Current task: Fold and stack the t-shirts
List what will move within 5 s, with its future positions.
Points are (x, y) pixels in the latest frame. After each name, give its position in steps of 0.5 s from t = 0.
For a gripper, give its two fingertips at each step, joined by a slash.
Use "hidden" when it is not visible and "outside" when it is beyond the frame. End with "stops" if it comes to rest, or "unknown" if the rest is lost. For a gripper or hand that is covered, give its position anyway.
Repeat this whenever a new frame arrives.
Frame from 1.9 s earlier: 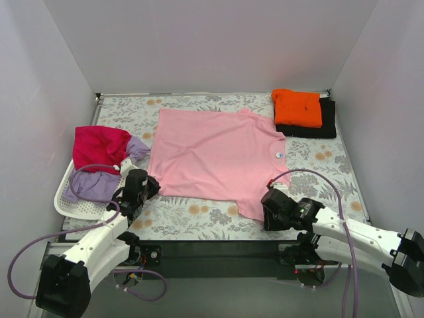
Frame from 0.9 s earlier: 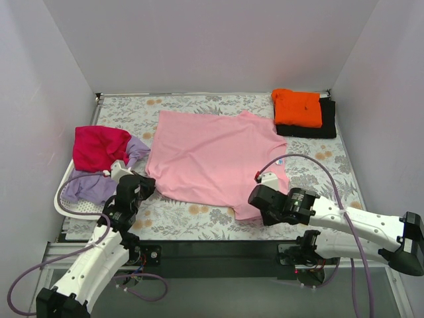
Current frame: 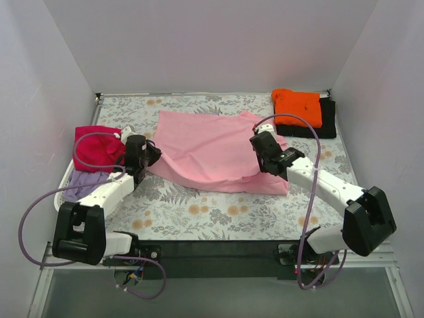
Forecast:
pink t-shirt: (217, 153) (217, 150) (216, 148) (216, 147) (215, 146) (216, 148) (216, 153) (217, 158) (220, 170) stops
robot's left gripper: (158, 151)/(160, 149) (159, 145)/(161, 143) (156, 140)/(158, 138) (154, 140)/(156, 139) (149, 139)/(162, 128) (178, 133)/(194, 126) (182, 158)/(197, 152) (178, 170)/(193, 163) (175, 187)/(191, 179) (173, 176)/(191, 169) (174, 184)/(192, 176)
robot's right gripper: (268, 164)/(270, 163) (269, 153)/(271, 153) (268, 145)/(270, 144) (271, 147)/(273, 146) (267, 141)/(278, 139) (254, 140)/(267, 138) (249, 164)/(260, 162) (247, 179)/(260, 176) (251, 193)/(266, 191) (256, 172)/(272, 171) (257, 163)/(272, 162)

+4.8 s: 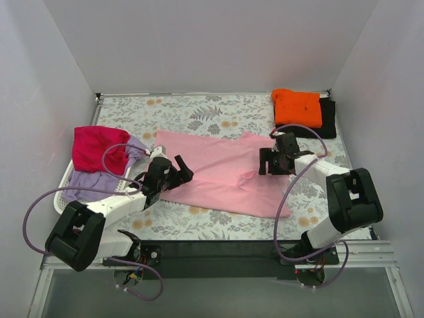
robot's left gripper: (174, 180)/(192, 173) (177, 186)/(194, 178) (182, 193)/(198, 186) (181, 161)/(201, 153) (176, 163)/(197, 155) (173, 162)/(193, 153) (170, 162)/(190, 153) (163, 155)/(183, 144) (157, 143)/(177, 134) (152, 144)/(168, 137) (153, 144)/(161, 140)
robot's right gripper: (260, 172)/(276, 171) (255, 155)/(270, 155) (261, 166)/(276, 165) (257, 124)/(272, 124) (263, 138)/(276, 138) (269, 137)/(280, 138) (269, 139)/(270, 139) (264, 120)/(266, 120) (263, 124)/(264, 124) stops

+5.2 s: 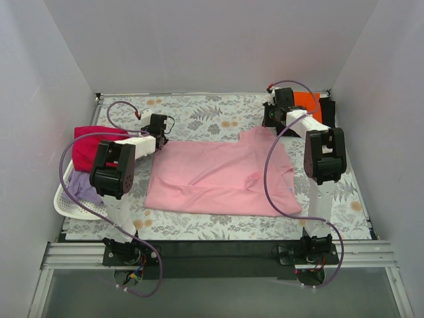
pink t-shirt: (225, 175) (225, 175) (225, 175) (223, 180) (222, 185) (222, 188) stops
robot's left gripper: (153, 143)/(158, 141) (155, 142)/(158, 141) (155, 141)/(157, 140) (153, 145)/(155, 144) (150, 151)/(152, 149) (148, 164)/(150, 163) (148, 169)/(150, 168) (150, 177)/(153, 175) (145, 176)/(162, 164) (160, 172)/(178, 163) (161, 174)/(179, 165)
robot's right gripper: (263, 125)/(264, 125) (263, 127)/(265, 127) (270, 129)/(271, 129) (273, 146)/(275, 145) (277, 161)/(279, 161) (281, 173)/(283, 172) (281, 180)/(283, 180) (282, 184)/(284, 183) (276, 182)/(287, 181) (245, 193)/(251, 191) (243, 195)/(249, 193)

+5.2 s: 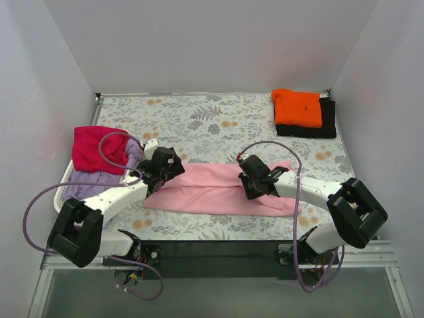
robot's left gripper: (160, 175)/(179, 166) (158, 174)/(177, 164) (154, 178)/(174, 168) (174, 167)/(194, 160) (178, 168)/(198, 162) (179, 171)/(199, 165) (178, 171)/(198, 165) (176, 172)/(196, 165) (171, 175)/(192, 169) (169, 175)/(190, 169) (166, 185)/(187, 179)
robot's right gripper: (246, 195)/(249, 194) (241, 196)/(242, 195) (236, 197)/(245, 193) (271, 159)/(286, 161) (283, 165)/(297, 172) (280, 166)/(292, 173) (281, 166)/(286, 170) (287, 168)/(290, 171) (292, 162)/(301, 166) (271, 170)/(282, 172) (263, 163)/(273, 165)

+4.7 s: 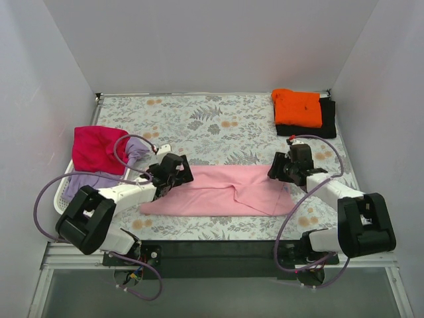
pink t-shirt: (221, 191) (221, 185) (221, 180) (221, 176) (221, 175) (223, 173) (225, 170) (227, 165) stops
robot's left gripper: (168, 180)/(189, 174) (167, 188)/(187, 181) (177, 194)/(195, 189) (185, 196)/(202, 194) (187, 194)/(205, 193) (194, 203)/(212, 203) (216, 205)/(233, 207) (221, 195)/(239, 197) (216, 170)/(236, 174) (191, 197)/(212, 196) (190, 209)/(208, 207)
robot's right gripper: (269, 173)/(279, 175) (254, 151)/(264, 153) (241, 123)/(250, 124) (234, 118)/(244, 117) (249, 132)/(260, 131) (244, 143)/(254, 141) (228, 125)/(237, 124) (220, 119)/(230, 117) (233, 101)/(246, 97) (244, 172)/(259, 168) (248, 195)/(262, 192)

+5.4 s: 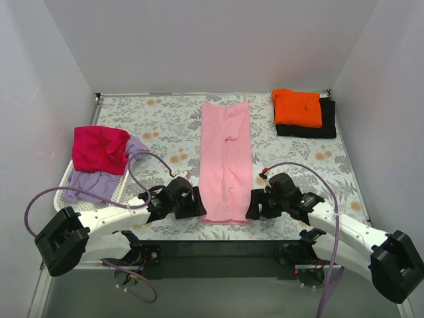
pink t-shirt: (226, 164) (226, 164) (226, 164) (226, 164) (226, 166) (228, 169) (229, 173) (229, 166) (229, 155) (228, 145) (227, 143)
robot's left gripper: (193, 214)/(206, 212) (196, 217)/(205, 215) (197, 220)/(204, 219) (199, 222)/(202, 221) (202, 221)/(204, 220) (202, 230)/(204, 230) (209, 221)/(211, 221) (209, 207)/(211, 206) (207, 180)/(209, 180) (211, 162)/(212, 161) (207, 185)/(209, 185)
robot's right gripper: (246, 215)/(259, 213) (240, 219)/(252, 217) (240, 220)/(250, 219) (244, 220)/(248, 219) (245, 219)/(247, 219) (251, 230)/(253, 229) (249, 228)/(250, 227) (246, 206)/(248, 205) (243, 185)/(245, 184) (244, 166)/(246, 165) (247, 187)/(249, 186)

